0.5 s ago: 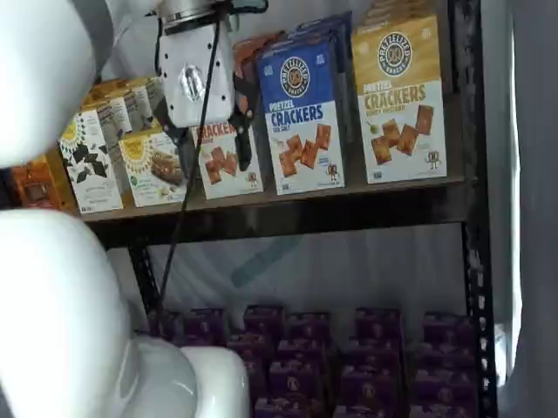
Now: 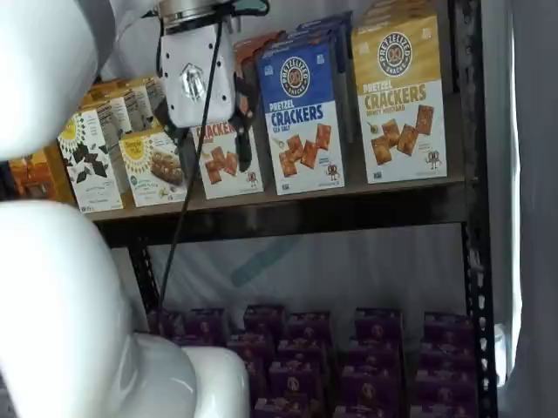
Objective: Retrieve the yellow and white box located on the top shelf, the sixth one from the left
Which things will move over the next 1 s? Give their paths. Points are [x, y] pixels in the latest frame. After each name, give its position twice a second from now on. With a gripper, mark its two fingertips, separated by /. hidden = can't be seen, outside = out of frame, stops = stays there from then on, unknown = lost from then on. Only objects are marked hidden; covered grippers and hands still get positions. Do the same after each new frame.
white gripper with black fingers: [189, 179]/[243, 171] [232, 160]/[287, 146] [276, 134]/[330, 118]

